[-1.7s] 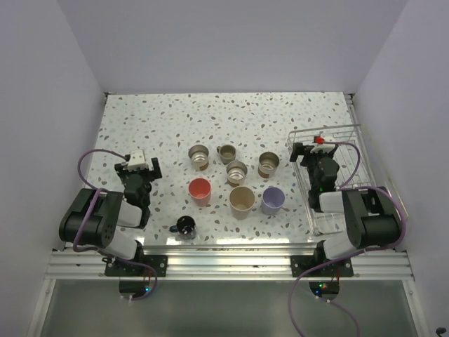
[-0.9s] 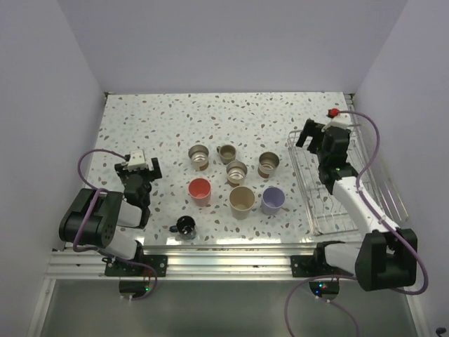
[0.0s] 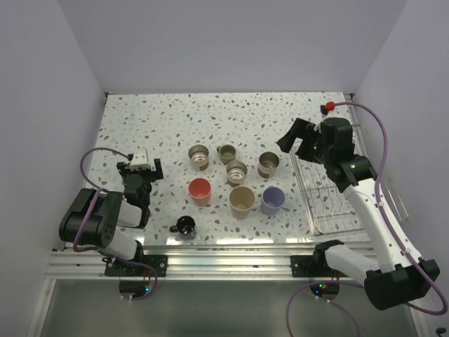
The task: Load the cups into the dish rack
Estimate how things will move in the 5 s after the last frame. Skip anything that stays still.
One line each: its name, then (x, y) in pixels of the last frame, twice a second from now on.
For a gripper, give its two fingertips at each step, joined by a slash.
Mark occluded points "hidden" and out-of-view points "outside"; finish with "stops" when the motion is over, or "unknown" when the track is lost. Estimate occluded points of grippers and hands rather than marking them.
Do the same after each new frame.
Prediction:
cream and brown steel cup: (199, 157) (199, 157) (199, 157) (199, 157) (199, 157) (199, 145) (196, 110) (213, 95) (225, 88) (227, 86) (231, 87)
robot's left gripper: (131, 161)/(155, 159) (126, 151)/(151, 147) (145, 129)/(168, 125) (163, 149)/(183, 144) (180, 157)/(198, 156) (190, 152)/(190, 152) (186, 113)/(186, 113) (206, 84)/(206, 84) (216, 86)/(216, 86) (219, 86)/(219, 86) (226, 96)/(225, 89)
robot's right gripper: (279, 142)/(302, 149) (278, 154)/(302, 160) (279, 143)/(303, 148) (275, 150)/(299, 155) (274, 154)/(298, 160) (276, 158)/(299, 163) (255, 118)/(272, 127) (238, 86)/(245, 99) (228, 82)/(234, 93) (230, 81)/(234, 90) (234, 78)/(241, 87)

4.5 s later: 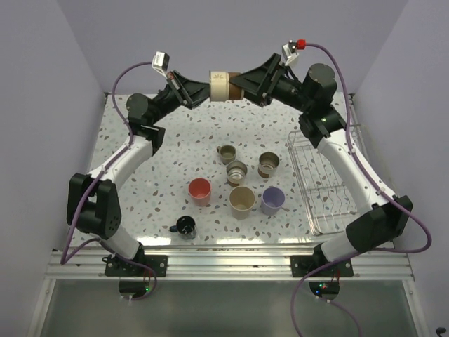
cream and brown steel cup: (227, 86) (228, 87) (278, 86) (301, 120) (309, 149) (305, 149) stops
robot's left gripper: (219, 86)/(219, 86) (227, 95)/(225, 89) (180, 111)/(188, 99) (163, 133)/(178, 122) (160, 129)/(176, 119) (161, 130)/(176, 121) (162, 132)/(177, 123) (163, 135)/(178, 126) (167, 155)/(184, 149) (173, 181)/(189, 178) (177, 187)/(193, 185)
robot's right gripper: (230, 81)/(234, 90) (233, 80)/(239, 89) (281, 78)/(298, 88) (312, 118)/(333, 125) (305, 140)/(324, 145) (299, 140)/(317, 145) (298, 141)/(316, 146) (295, 139)/(318, 146) (302, 115)/(326, 126) (303, 126)/(328, 138) (304, 133)/(329, 145)

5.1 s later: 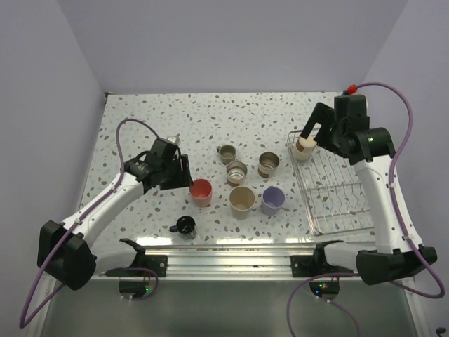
coral red cup: (201, 192) (197, 193) (219, 118) (235, 85) (234, 82) (238, 87) (304, 98) (336, 122) (336, 139) (331, 145) (328, 145)
robot's left gripper: (177, 186)/(192, 184) (187, 191)/(189, 191) (206, 126)/(206, 126) (223, 86)/(223, 86) (224, 82)/(224, 82) (227, 87)/(227, 84) (212, 120)/(218, 112) (200, 143)/(213, 137) (198, 146)/(212, 142) (199, 142)/(214, 138) (200, 142)/(215, 137)
robot's right gripper: (304, 133)/(329, 145) (303, 136)/(329, 148) (281, 109)/(301, 122) (254, 74)/(260, 89) (240, 70)/(246, 84) (230, 76)/(236, 87) (308, 76)/(321, 89) (340, 112)/(358, 122) (334, 131)/(351, 139) (329, 136)/(344, 145) (327, 136)/(342, 146)

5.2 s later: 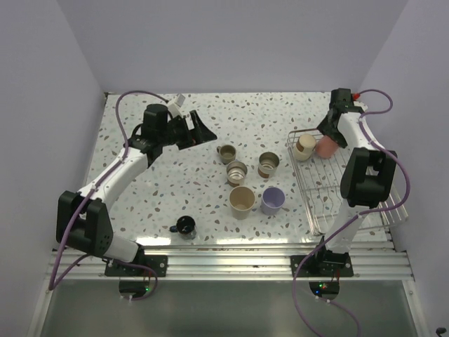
small olive-grey mug: (227, 154) (227, 154) (227, 154) (227, 154) (227, 154) (230, 146) (234, 123) (239, 97) (240, 90) stops
robot's left gripper: (201, 141)/(216, 137) (199, 140)/(215, 136) (199, 143)/(217, 141) (206, 149)/(222, 149) (216, 156)/(226, 156) (226, 150)/(228, 149) (229, 122)/(231, 122) (241, 94)/(242, 94) stops
robot's right gripper: (326, 135)/(342, 146) (324, 133)/(343, 146) (338, 101)/(358, 120) (330, 127)/(354, 145) (325, 133)/(351, 149) (319, 136)/(345, 152) (284, 106)/(299, 124) (262, 84)/(266, 104) (243, 81)/(246, 101) (238, 78)/(241, 97) (238, 82)/(241, 96)

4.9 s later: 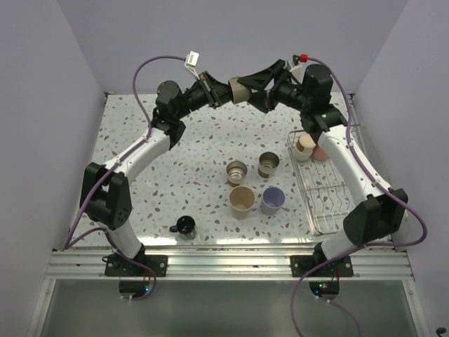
small olive-grey mug: (240, 90) (240, 96) (254, 101) (291, 115) (321, 146) (321, 167) (313, 172) (310, 171) (308, 171) stops
robot's left gripper: (243, 91)/(244, 91) (242, 98)/(245, 97) (237, 106)/(241, 105) (228, 112)/(232, 111) (224, 127)/(229, 126) (222, 140)/(226, 139) (222, 143)/(226, 143) (221, 148)/(224, 147) (220, 149)/(223, 149) stops
robot's right gripper: (238, 82)/(241, 96) (237, 87)/(241, 101) (252, 90)/(256, 104) (287, 100)/(298, 112) (323, 142)/(341, 151) (316, 165)/(332, 174) (311, 163)/(325, 173) (307, 165)/(320, 174) (304, 162)/(319, 172) (300, 162)/(318, 173) (296, 157)/(315, 168)

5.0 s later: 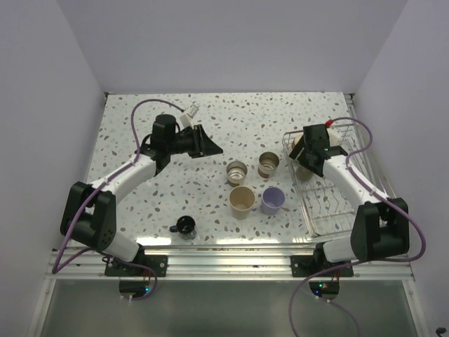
dark blue mug: (185, 227) (185, 227) (185, 227) (185, 227) (185, 227) (193, 199) (213, 124) (245, 97) (250, 100) (253, 104) (253, 105)
robot's left gripper: (219, 151)/(222, 150) (214, 151)/(220, 150) (185, 175)/(195, 175) (186, 215)/(196, 216) (188, 229)/(197, 230) (195, 225)/(196, 225) (216, 128)/(217, 128) (246, 98)/(246, 99) (248, 104)/(248, 105) (253, 110)/(253, 111) (254, 109)/(254, 110)
robot's right gripper: (296, 157)/(315, 168) (302, 145)/(322, 158) (306, 143)/(328, 157) (300, 149)/(321, 163) (300, 153)/(322, 166) (299, 153)/(322, 165) (279, 115)/(295, 130) (272, 92)/(275, 114) (260, 85)/(261, 108) (250, 87)/(253, 109) (251, 92)/(254, 108)

